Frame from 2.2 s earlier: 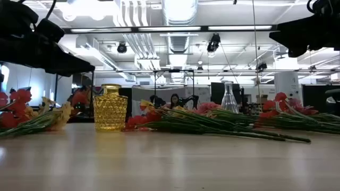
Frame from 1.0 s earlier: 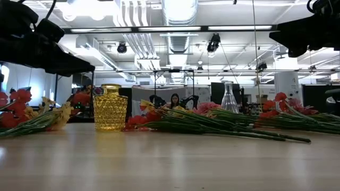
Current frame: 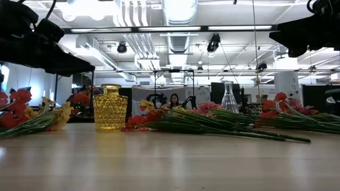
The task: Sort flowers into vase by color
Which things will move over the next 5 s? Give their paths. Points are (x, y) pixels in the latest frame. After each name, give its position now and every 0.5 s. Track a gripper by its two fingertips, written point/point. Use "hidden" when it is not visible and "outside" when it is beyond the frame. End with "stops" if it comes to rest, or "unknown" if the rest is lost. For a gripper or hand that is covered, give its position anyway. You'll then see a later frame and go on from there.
robot's left gripper: (93, 68)/(89, 66) (93, 68)/(89, 66) (93, 68)/(89, 66) (95, 61)/(92, 53) (94, 30)/(89, 17) (92, 23)/(87, 12) (100, 38)/(96, 28) (108, 40)/(105, 31) (113, 29)/(111, 19) (115, 33)/(113, 23) (116, 34)/(114, 25)
robot's right gripper: (276, 38)/(269, 43) (276, 38)/(269, 43) (276, 38)/(269, 43) (275, 33)/(268, 40) (267, 5)/(263, 17) outside/(253, 10) outside/(241, 11) (223, 31)/(225, 39) (218, 80)/(220, 82) (208, 116)/(212, 115) (203, 126)/(207, 125)

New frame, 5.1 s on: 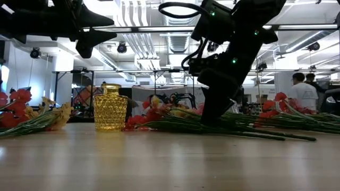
yellow flower bunch with green stem: (207, 119) (205, 115) (199, 74) (167, 34) (147, 19) (125, 14) (118, 19) (115, 26) (113, 33) (107, 46) (102, 56)
robot's left gripper: (116, 34)/(114, 25) (116, 35)/(114, 25) (116, 35)/(114, 25) (113, 5)/outside (107, 10)/(104, 0) (89, 16)/(80, 3) (79, 28)/(68, 14) (83, 29)/(74, 16) (83, 29)/(75, 16) (86, 31)/(78, 19) (85, 41)/(78, 30)
robot's right gripper: (204, 126)/(207, 125) (206, 123)/(206, 123) (197, 76)/(198, 76) (165, 31)/(165, 32) (146, 22)/(147, 22) (126, 7)/(126, 8) (119, 15)/(119, 15) (116, 23)/(116, 23) (115, 25)/(116, 26) (110, 28)/(117, 33) (103, 37)/(113, 44)

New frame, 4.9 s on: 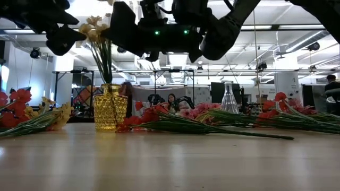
red flower bunch with green stem: (183, 124) (183, 124) (183, 124) (183, 124) (183, 124) (183, 124) (183, 124) (183, 123) (179, 121) (175, 90) (169, 46)
robot's left gripper: (84, 38)/(78, 26) (80, 46)/(75, 35) (80, 40)/(75, 30) (80, 34)/(75, 24) (75, 31)/(69, 20) (78, 33)/(73, 24) (82, 34)/(78, 25) (83, 34)/(80, 25) (84, 34)/(80, 26) (83, 31)/(79, 22) outside
robot's right gripper: (103, 34)/(113, 41) (105, 39)/(119, 46) (149, 43)/(157, 50) (199, 58)/(202, 63) (221, 85)/(222, 88) (227, 111)/(226, 111) (214, 113)/(214, 113) (209, 134)/(210, 131) (209, 131)/(209, 131) (205, 92)/(205, 92) (179, 33)/(179, 33)

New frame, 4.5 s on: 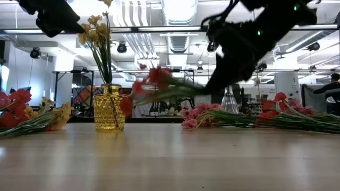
red flower bunch with green stem: (175, 90) (169, 46) (159, 12) (136, 16) (132, 22) (131, 24) (125, 24) hidden hidden hidden hidden
robot's left gripper: (83, 31)/(79, 22) outside outside outside outside outside outside outside outside outside outside
robot's right gripper: (205, 92)/(205, 92) (179, 33)/(179, 33) (160, 29)/(160, 29) (135, 30)/(135, 30) (133, 36)/(133, 36) (128, 38)/(128, 38) (123, 41)/(123, 41) (121, 45)/(121, 45) (121, 34)/(121, 34) outside outside

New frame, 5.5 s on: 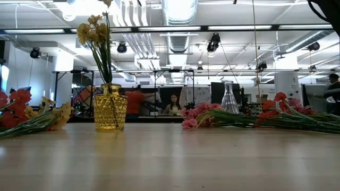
red flower bunch with green stem: hidden hidden hidden hidden hidden (112, 3) (116, 14) (120, 25) (121, 34) (123, 41) (123, 45)
robot's left gripper: outside outside outside outside outside (113, 20)/(113, 20) (121, 31)/(121, 31) (125, 34)/(125, 34) (121, 43)/(121, 43) (124, 51)/(124, 51) (124, 52)/(124, 52)
robot's right gripper: outside outside outside outside outside (150, 1)/(153, 3) outside (183, 16)/(183, 17) (187, 29)/(187, 30) stops

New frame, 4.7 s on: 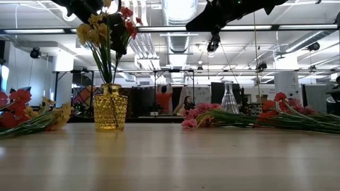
red flower bunch with green stem: (123, 44) (123, 46) (123, 49) (122, 54) (122, 56) (122, 59) (120, 65) (119, 71) (124, 73) stops
robot's left gripper: (124, 52)/(124, 52) (123, 56)/(123, 56) (124, 57)/(124, 57) (124, 61)/(124, 61) (122, 65)/(122, 65) (122, 65)/(124, 65) (119, 65)/(123, 64) (107, 62)/(111, 61) (94, 47)/(98, 44) (97, 34)/(99, 28) (95, 31)/(95, 23)
robot's right gripper: (186, 28)/(186, 28) (186, 27)/(186, 28) (186, 27)/(186, 28) (186, 27)/(186, 28) (186, 27)/(186, 27) (185, 25)/(185, 26) (185, 25)/(185, 26) (187, 23)/(187, 24) (197, 29)/(197, 30) (204, 48)/(205, 50) (219, 90)/(220, 92)

